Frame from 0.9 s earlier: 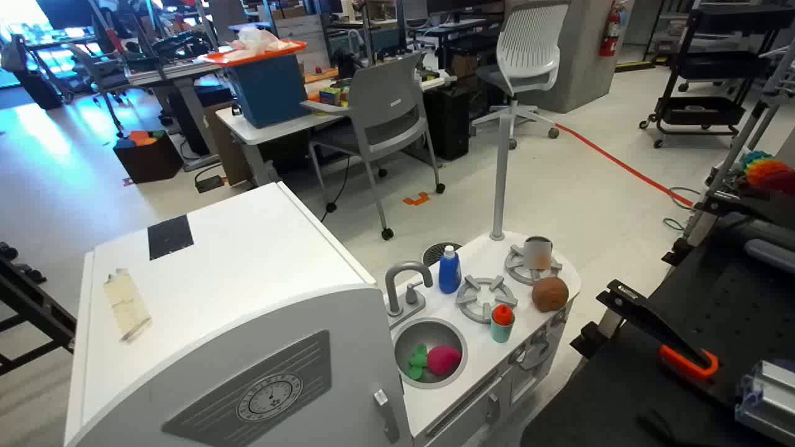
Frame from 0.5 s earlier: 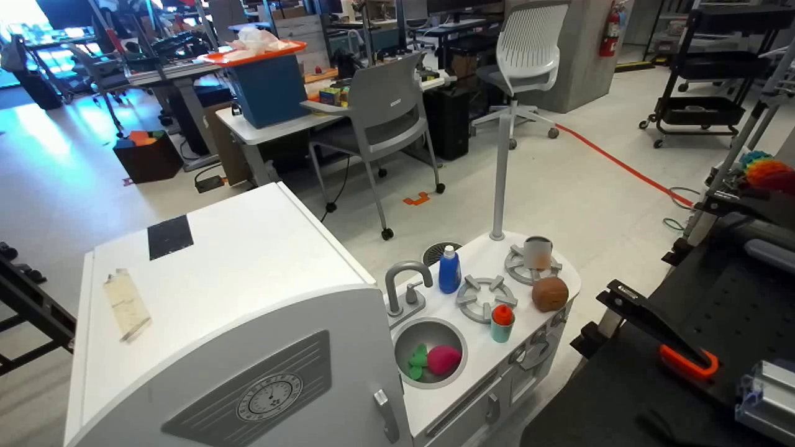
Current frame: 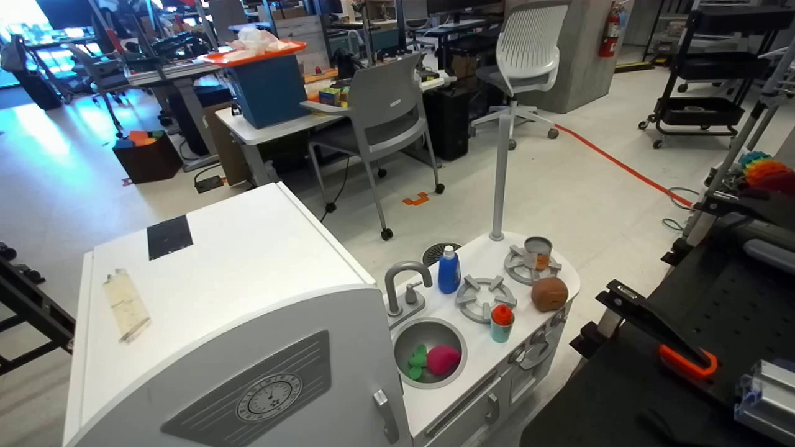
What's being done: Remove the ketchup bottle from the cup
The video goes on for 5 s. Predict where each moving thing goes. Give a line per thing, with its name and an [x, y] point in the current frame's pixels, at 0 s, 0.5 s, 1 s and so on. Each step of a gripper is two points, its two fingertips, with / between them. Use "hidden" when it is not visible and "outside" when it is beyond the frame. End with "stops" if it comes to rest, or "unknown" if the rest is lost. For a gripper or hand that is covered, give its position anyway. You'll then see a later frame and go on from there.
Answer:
red ketchup bottle: [502, 323] [502, 323] [502, 323] [502, 323] [502, 323] [502, 323] [502, 322] [502, 317] [499, 294] [496, 270] [504, 260]
gripper: outside [650, 136]/[611, 157] [582, 206]/[544, 231] [542, 246]/[508, 272] [541, 280]/[509, 306] [534, 293]/[504, 320] [517, 304]/[501, 319] [511, 302]/[499, 312] [507, 295]/[495, 306] [507, 253]/[493, 263] [517, 243]/[502, 251]

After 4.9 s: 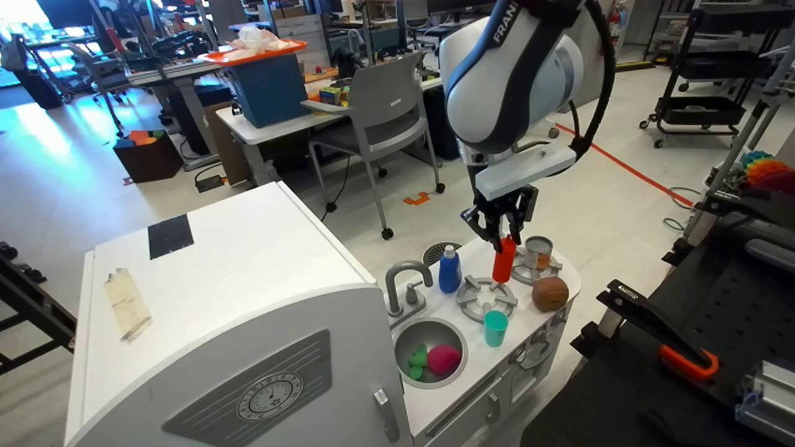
red ketchup bottle: [504, 260] [504, 266] [483, 275] [469, 281] [476, 282] [483, 284] [489, 282] [492, 280] [487, 287] stops
gripper: [515, 243]/[500, 250] [516, 253]/[502, 259] [485, 265]/[471, 270] [478, 267]/[464, 272] [480, 267]/[466, 272] [492, 271]/[478, 276] [500, 270]/[485, 274] [504, 268]/[489, 272] [497, 277]/[482, 281] [498, 273]/[476, 278] [502, 263]/[462, 273]

